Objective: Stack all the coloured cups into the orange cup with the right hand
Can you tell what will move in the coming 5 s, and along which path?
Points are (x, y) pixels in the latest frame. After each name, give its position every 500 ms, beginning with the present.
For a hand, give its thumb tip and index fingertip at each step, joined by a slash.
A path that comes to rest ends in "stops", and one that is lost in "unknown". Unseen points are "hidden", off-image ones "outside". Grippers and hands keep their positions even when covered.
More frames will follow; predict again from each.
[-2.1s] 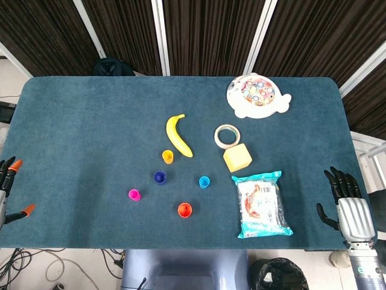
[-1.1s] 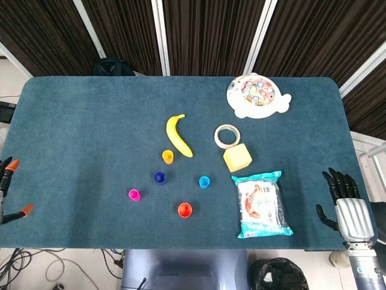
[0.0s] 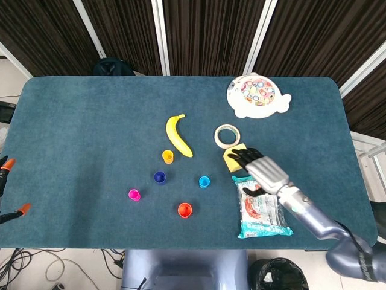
dark blue cup: (160, 178) (160, 178) (160, 178) (160, 178) (160, 178) (159, 178) (159, 177) (170, 176) (189, 189) (190, 202) (188, 205)
right robot hand: (244, 189)/(228, 155) (198, 193)/(179, 158) (174, 192)/(156, 162) (167, 189)/(153, 165) (164, 186)/(155, 167) (163, 185)/(155, 169) (162, 184)/(155, 169) (173, 183)/(166, 168) (192, 196)/(185, 181) (194, 209)/(186, 195) (192, 213)/(184, 198)

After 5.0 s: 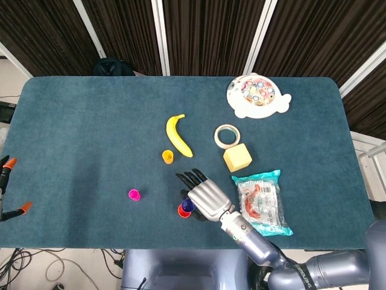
left robot hand: (31, 202)/(16, 158) (31, 202)/(16, 158) (31, 202)/(15, 158) (31, 202)/(16, 158) (31, 202)/(16, 158) (31, 202)/(16, 158) (30, 201)/(15, 157) (27, 199)/(12, 155) (23, 196)/(6, 153) stops
right robot hand: (192, 213)/(184, 198) (187, 213)/(179, 199) (188, 214)/(180, 199) (190, 215)/(182, 201) (191, 216)/(179, 196) (191, 207)/(175, 177) (187, 184)/(174, 153) (175, 168)/(166, 141) (168, 165)/(162, 144) (168, 165)/(163, 148) (168, 164)/(165, 151)

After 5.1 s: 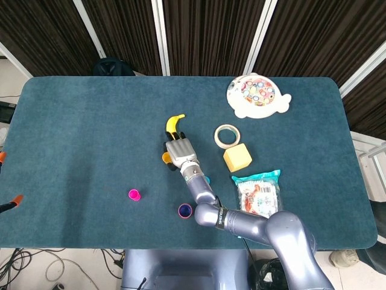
yellow cup: (168, 158) (167, 158) (177, 167) (202, 188) (207, 202) (198, 209) (191, 210) (187, 211) stops
left robot hand: (22, 195)/(5, 152) (23, 195)/(5, 153) (24, 197)/(8, 154) (27, 198)/(12, 155) (30, 199)/(17, 156) (33, 200)/(21, 158) stops
right robot hand: (168, 164)/(165, 151) (168, 164)/(165, 150) (179, 173)/(174, 159) (204, 195)/(198, 181) (210, 209)/(203, 194) (201, 216)/(193, 202) (194, 218)/(186, 203) (190, 218)/(182, 204) (189, 217)/(182, 204) (190, 216)/(176, 189) (203, 197)/(192, 169)

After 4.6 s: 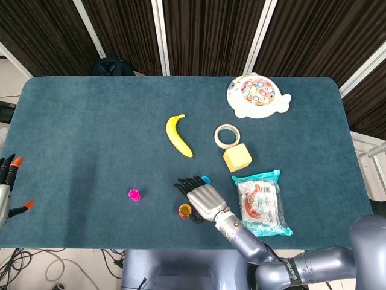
light blue cup: (204, 182) (204, 182) (204, 182) (204, 182) (204, 182) (202, 183) (198, 199) (192, 212) (191, 211) stops
right robot hand: (191, 216)/(174, 185) (206, 192)/(197, 165) (209, 190)/(202, 170) (207, 188)/(203, 174) (205, 188)/(202, 176) (204, 189)/(200, 176) (201, 206)/(194, 192) (196, 219)/(188, 205) (195, 217)/(187, 204) (193, 214)/(186, 201) (192, 215)/(185, 202)

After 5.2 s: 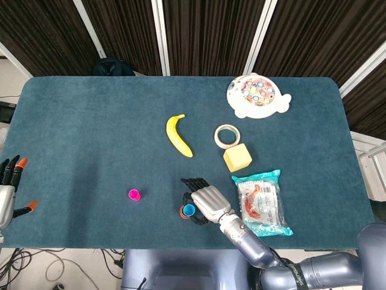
right robot hand: (192, 217)/(185, 204) (192, 218)/(182, 199) (189, 213)/(174, 184) (173, 204)/(159, 177) (156, 205)/(143, 182) (146, 205)/(135, 185) (140, 205)/(131, 187) (136, 204)/(130, 189) (135, 202)/(130, 189) stops

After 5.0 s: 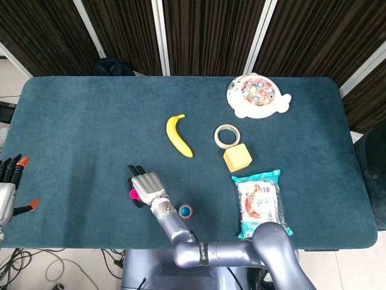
pink cup: (136, 195) (134, 196) (145, 192) (171, 189) (189, 202) (188, 208) (187, 210) stops
right robot hand: (134, 201)/(130, 189) (133, 201)/(129, 190) (144, 197)/(140, 186) (170, 195)/(166, 183) (189, 209)/(184, 198) (188, 214)/(183, 203) (186, 216)/(181, 205) (186, 216)/(181, 205) (186, 217)/(181, 204) (186, 217)/(178, 201) (191, 213)/(181, 194)

